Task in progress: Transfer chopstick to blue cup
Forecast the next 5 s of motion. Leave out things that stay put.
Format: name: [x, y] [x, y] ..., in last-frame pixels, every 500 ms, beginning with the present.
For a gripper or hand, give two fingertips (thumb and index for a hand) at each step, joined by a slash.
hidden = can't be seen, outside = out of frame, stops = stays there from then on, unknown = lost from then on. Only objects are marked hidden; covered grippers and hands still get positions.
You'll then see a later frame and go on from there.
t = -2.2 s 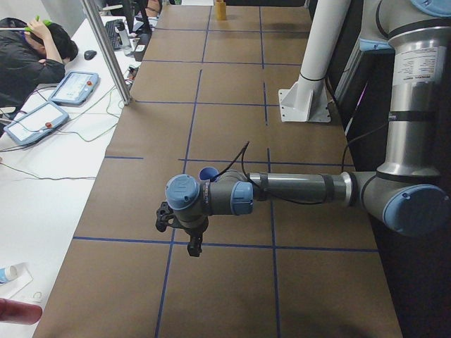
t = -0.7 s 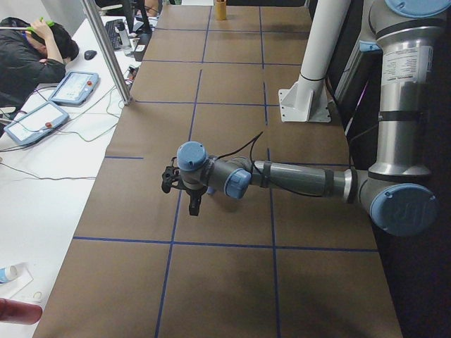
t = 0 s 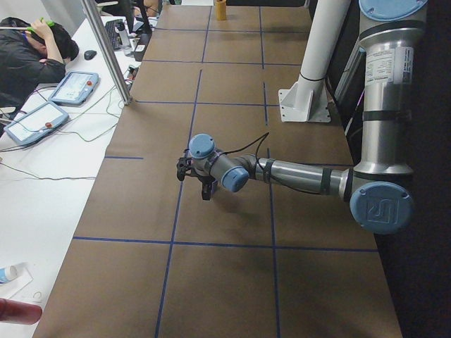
blue cup: [209, 182] [209, 182] [210, 173] [210, 163] [214, 136] [218, 108] [221, 93] [222, 96] stops
robot's left gripper: [208, 197]/[211, 177] [212, 198]/[214, 180] [211, 193]/[212, 182] [209, 172]/[209, 171] [211, 121]/[211, 120] [223, 96]/[222, 96] [223, 97]/[223, 96] [224, 97]/[223, 95] [217, 97]/[216, 85] [206, 93]/[206, 80] [203, 95]/[204, 82]

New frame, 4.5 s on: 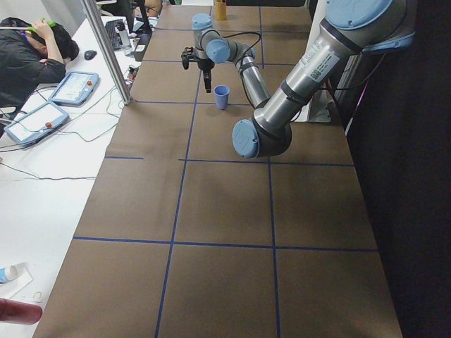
robot's left gripper: [207, 93]/[207, 80] [203, 95]/[204, 82] [204, 95]/[204, 82] [204, 94]/[204, 81] [204, 95]/[204, 82] [204, 95]/[204, 82] [204, 95]/[204, 82] [204, 95]/[204, 82] [204, 96]/[204, 82] [204, 98]/[204, 85] [199, 106]/[201, 93]
robot's right gripper: [225, 1]/outside outside outside outside outside [214, 1]/outside outside outside outside outside outside

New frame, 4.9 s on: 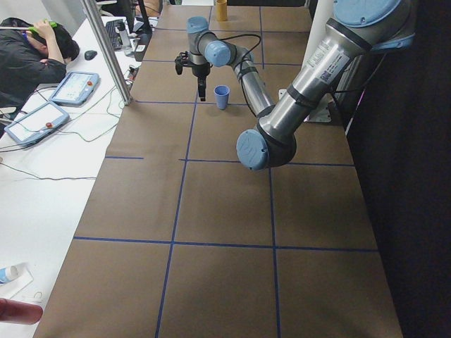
pink chopstick: hidden hidden hidden [204, 51] [210, 65] [216, 75] [217, 80] [216, 84] [215, 88] stops
robot's left gripper: [202, 103]/[203, 90] [184, 120]/[189, 107] [169, 132]/[177, 118] [162, 143]/[172, 130] [162, 149]/[171, 134] [162, 149]/[171, 135] [162, 149]/[171, 135] [161, 149]/[171, 135] [159, 159]/[169, 143] [162, 191]/[174, 172] [166, 225]/[178, 203]
robot's right gripper: outside outside [189, 14]/[190, 13] [197, 39]/[197, 38] [203, 56]/[204, 55] [210, 65]/[210, 64] [214, 71]/[214, 69] [215, 70]/[215, 62] [212, 47]/[213, 38] [208, 22]/[207, 13] [212, 9]/[210, 3]

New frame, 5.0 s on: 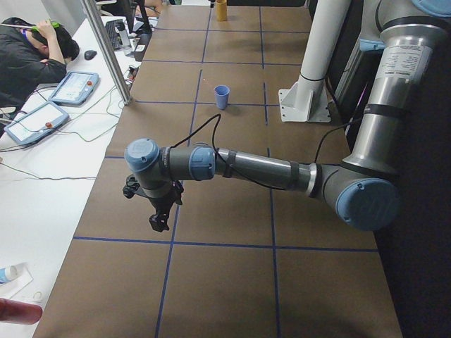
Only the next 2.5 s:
hand on the left: [35, 27]/[44, 20] [26, 29]/[35, 20] [17, 30]/[26, 21] [10, 31]/[18, 22] stops
robot's left gripper: [166, 227]/[179, 204] [173, 238]/[185, 214] [176, 242]/[187, 218] [180, 246]/[190, 222] [185, 252]/[195, 227] [185, 254]/[193, 228]
robot's right gripper: [212, 9]/[210, 3] [223, 8]/[221, 2] [225, 6]/[225, 1] stops

